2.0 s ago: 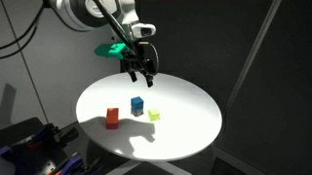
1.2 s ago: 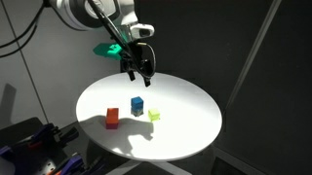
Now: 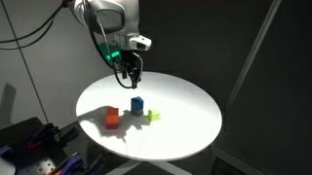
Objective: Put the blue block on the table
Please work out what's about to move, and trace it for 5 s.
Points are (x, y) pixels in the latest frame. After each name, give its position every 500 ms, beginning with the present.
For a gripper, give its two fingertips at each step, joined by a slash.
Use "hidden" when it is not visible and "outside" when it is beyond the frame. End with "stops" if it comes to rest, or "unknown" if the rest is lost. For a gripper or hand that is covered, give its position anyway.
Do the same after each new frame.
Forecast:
gripper: (134, 88)/(125, 79) (135, 88)/(129, 80) (137, 94)/(132, 85) (138, 98)/(133, 89) (139, 102)/(134, 93) (140, 105)/(135, 97) (141, 104)/(135, 96) (141, 105)/(135, 97) (142, 107)/(136, 100) stops

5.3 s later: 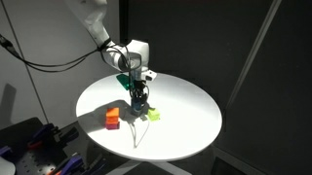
blue block: (137, 103) (137, 103) (136, 98) (132, 89) (126, 86) (124, 90) (125, 96) (126, 100) stops
gripper: (141, 108)/(135, 100) (139, 108)/(135, 103) (138, 102)/(135, 98) (135, 92)/(131, 88) (128, 88)/(124, 85) (126, 92)/(122, 89) (127, 98)/(123, 95) (130, 99)/(125, 96) (133, 98)/(124, 93) (132, 93)/(124, 87) (131, 89)/(124, 83)

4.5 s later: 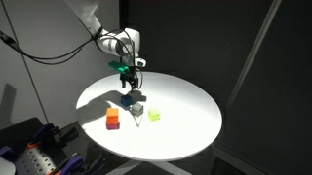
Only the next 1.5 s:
gripper: (132, 93)/(124, 88) (131, 89)/(124, 83) (127, 89)/(119, 83) (126, 90)/(118, 84)

